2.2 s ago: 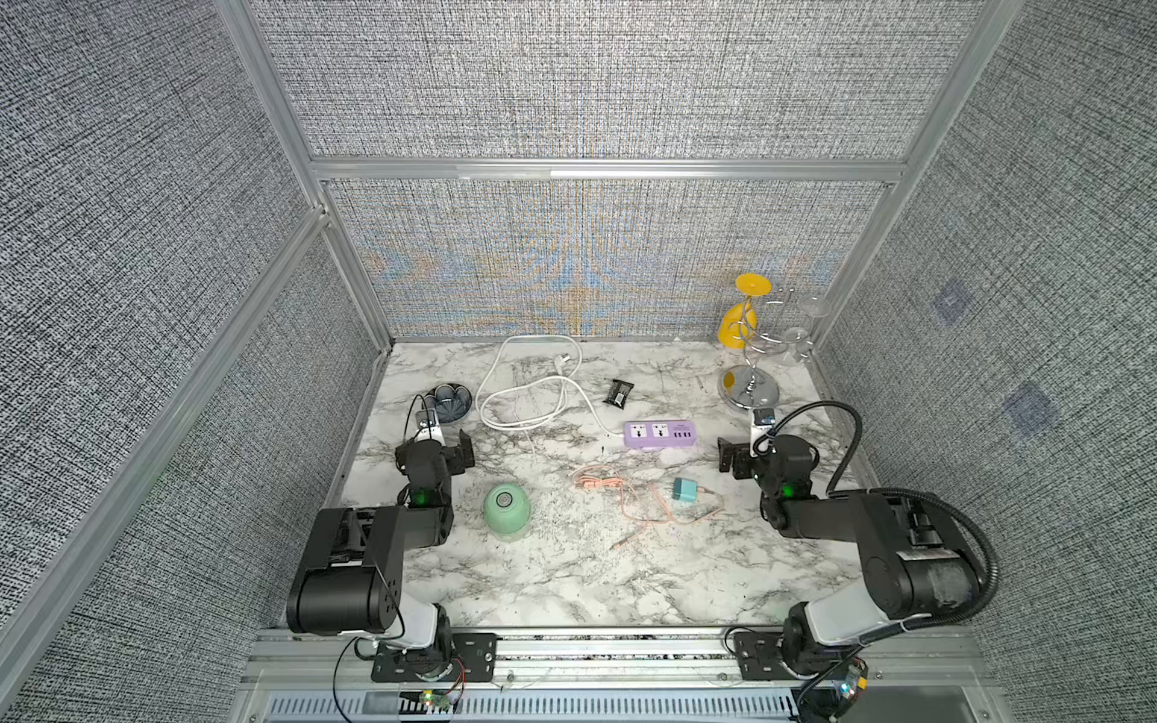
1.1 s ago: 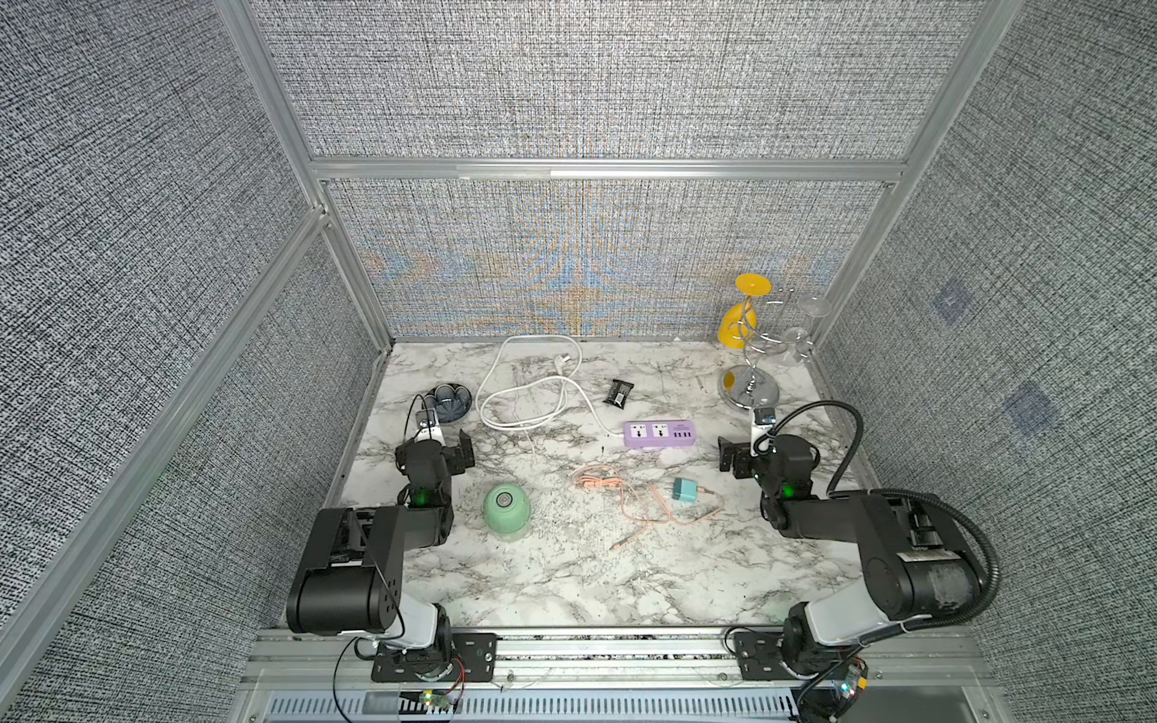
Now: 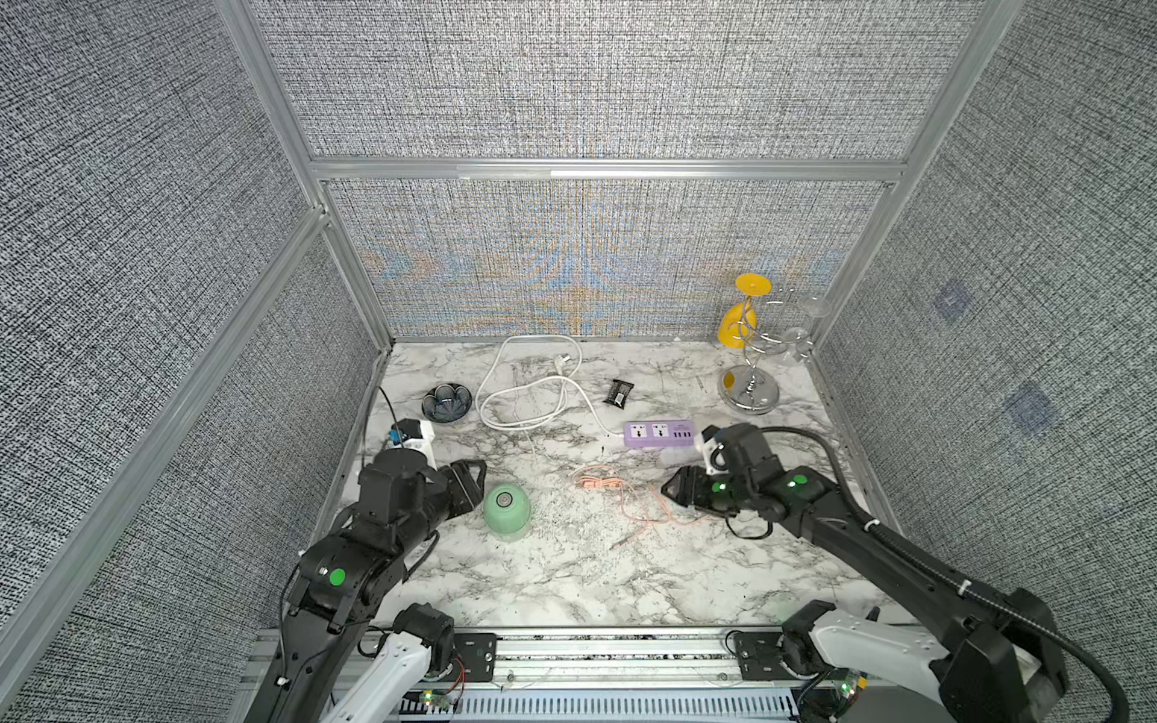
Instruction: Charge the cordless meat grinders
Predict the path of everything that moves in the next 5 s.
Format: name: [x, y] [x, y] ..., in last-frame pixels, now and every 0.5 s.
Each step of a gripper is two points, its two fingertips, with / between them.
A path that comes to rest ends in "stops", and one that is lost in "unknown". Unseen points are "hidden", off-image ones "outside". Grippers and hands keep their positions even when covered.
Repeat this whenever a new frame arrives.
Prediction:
orange charging cable: [644, 501] [644, 501] [644, 501] [639, 496] [649, 490] [666, 484] stops
robot's left gripper: [463, 473]/[486, 464] [501, 508]/[520, 501] [482, 506]/[520, 493] [506, 486]/[543, 477] [567, 445]/[601, 456] [621, 456]/[638, 480] [631, 467]/[642, 490] [629, 467]/[634, 475] [620, 455]/[634, 481] stops
robot's right gripper: [662, 490]/[685, 498] [622, 541]/[646, 550] [622, 524]/[645, 535] [626, 520]/[633, 524] [642, 479]/[643, 479] [651, 445]/[651, 446] stops

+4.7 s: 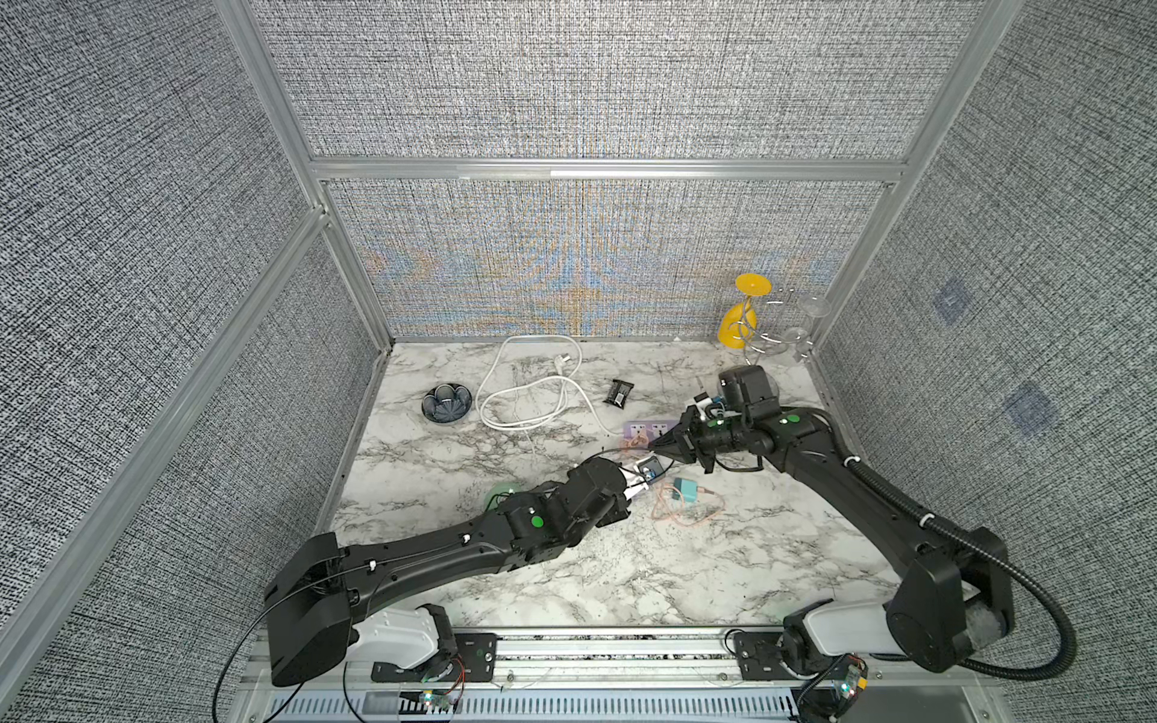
orange charging cable: [667, 483] [669, 484] [669, 487] [669, 497] [669, 505] [668, 506] stops
robot's left gripper: [619, 464]/[624, 473] [621, 459]/[629, 474] [625, 468]/[627, 471] [624, 484]/[626, 487] stops
robot's right gripper: [649, 446]/[650, 447] [650, 448]/[650, 448] [648, 443]/[654, 454] [655, 451]/[663, 462] [652, 456]/[657, 461] [648, 450]/[651, 456] [628, 461]/[627, 464] [624, 473]/[624, 475] stops

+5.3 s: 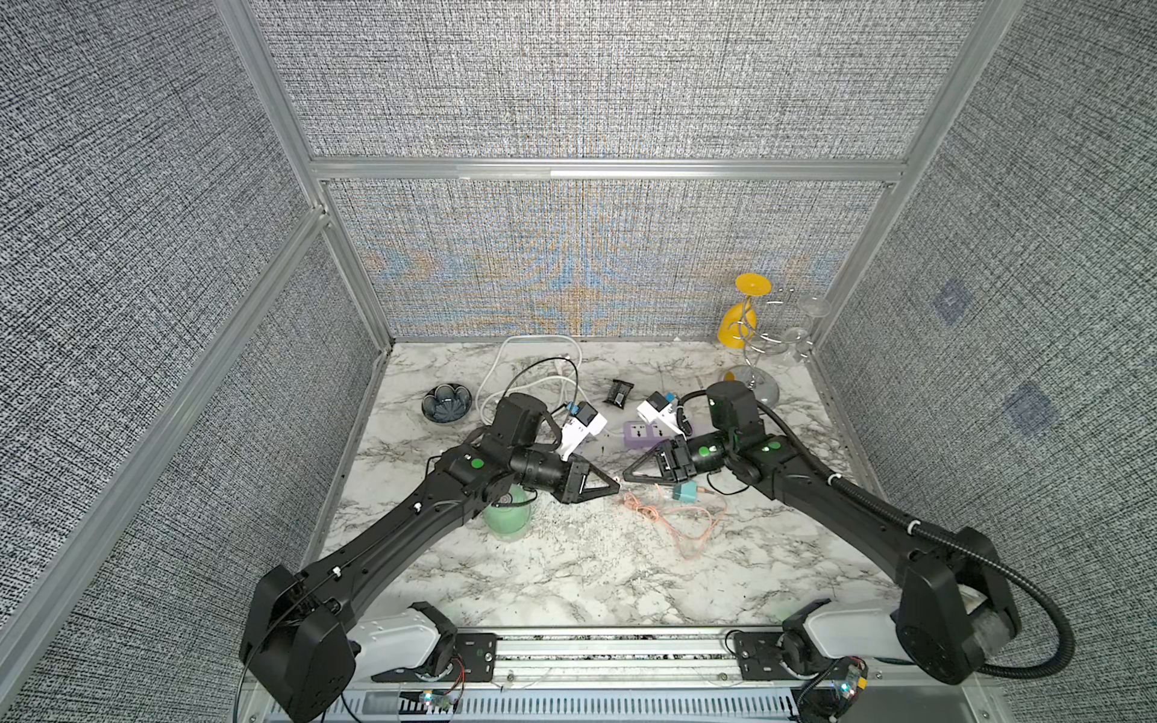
robot's left gripper: [616, 487]/[617, 488] [617, 489]/[619, 490] [613, 485]/[620, 489] [517, 460]/[562, 469] [453, 509]/[499, 488] [487, 505]/[526, 484] [486, 512]/[530, 499] [491, 522]/[539, 526] [493, 510]/[540, 515] [493, 509]/[539, 514] [494, 500]/[540, 507]
robot's right gripper: [624, 476]/[624, 477] [622, 476]/[622, 477] [622, 477]/[622, 477] [615, 493]/[615, 493] [582, 500]/[582, 501] [588, 485]/[588, 486] [595, 482]/[596, 482] stops

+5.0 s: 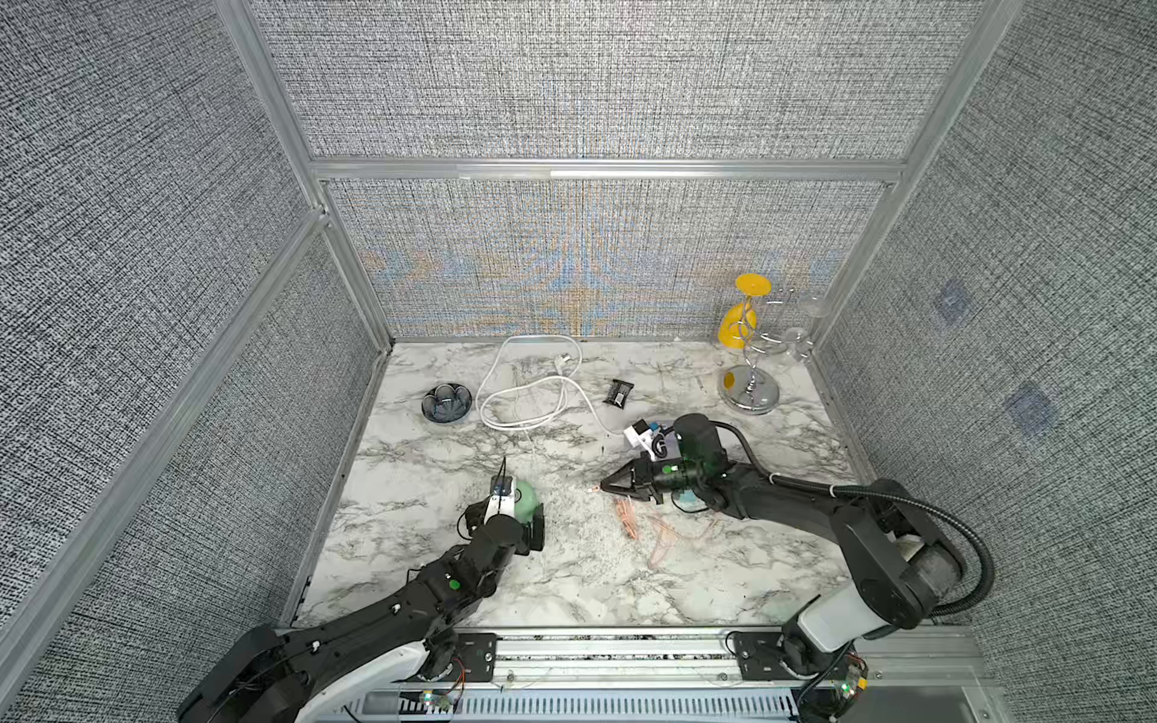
green cordless meat grinder: [517, 506] [519, 504] [531, 488] [550, 463] [552, 458] [550, 455] stops
robot's left gripper: [494, 500]/[540, 507] [497, 500]/[539, 505] [512, 475]/[555, 485] [535, 451]/[578, 465] [532, 446]/[576, 459] [530, 444]/[574, 456] stops
robot's right gripper: [601, 485]/[602, 485] [602, 482]/[603, 482] [595, 472]/[596, 473] [586, 460]/[587, 460] [591, 448]/[591, 449] [584, 448]/[585, 449] [582, 448]/[582, 449] stops

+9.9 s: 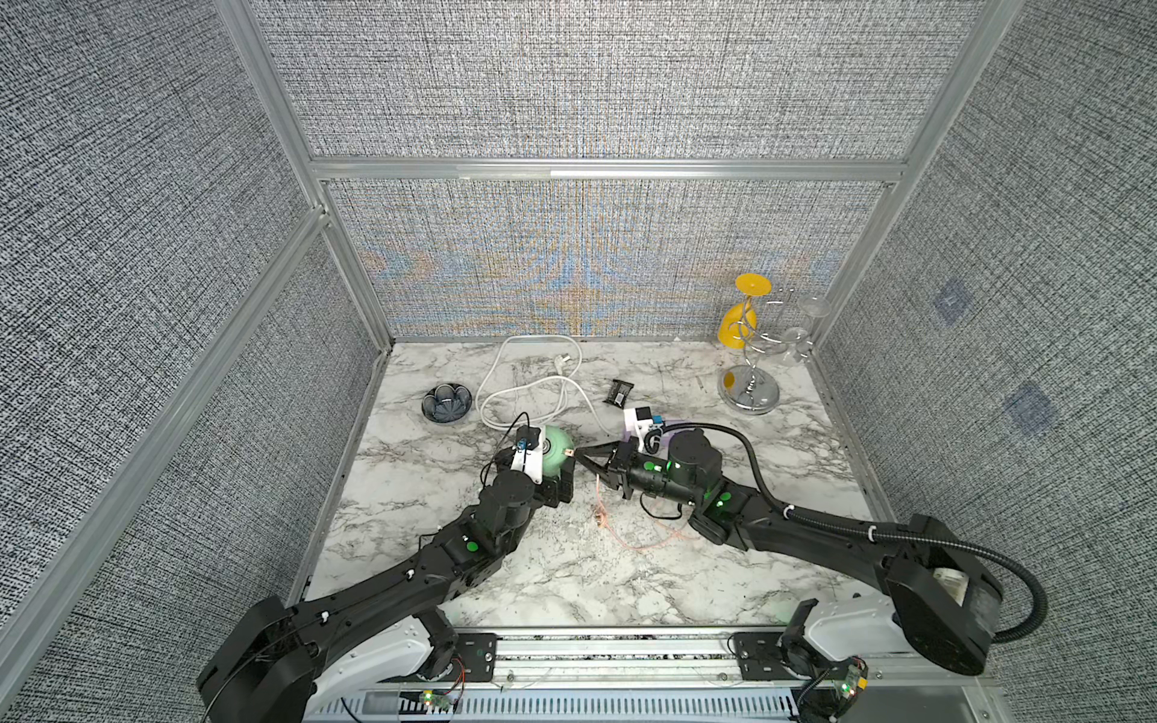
green cordless meat grinder: [550, 454] [543, 454] [537, 457] [537, 457] [535, 461] [538, 469] [537, 477] [517, 495] [520, 495] [528, 500] [530, 502]
robot's left gripper: [530, 443]/[574, 454] [525, 443]/[569, 456] [518, 448]/[562, 462] [518, 450]/[561, 464] [515, 454]/[558, 469] [530, 462]/[571, 480] [520, 465]/[561, 479] [499, 487]/[542, 495] [496, 483]/[543, 490] [511, 515]/[555, 525] [508, 527]/[552, 535]
robot's right gripper: [575, 453]/[575, 454] [570, 450]/[570, 451] [564, 452]/[564, 453] [562, 451]/[562, 452] [556, 453]/[556, 454] [565, 449]/[569, 467] [590, 447]/[605, 472] [645, 453]/[672, 468] [672, 471]/[706, 488] [677, 480]/[710, 497] [675, 481]/[707, 499]

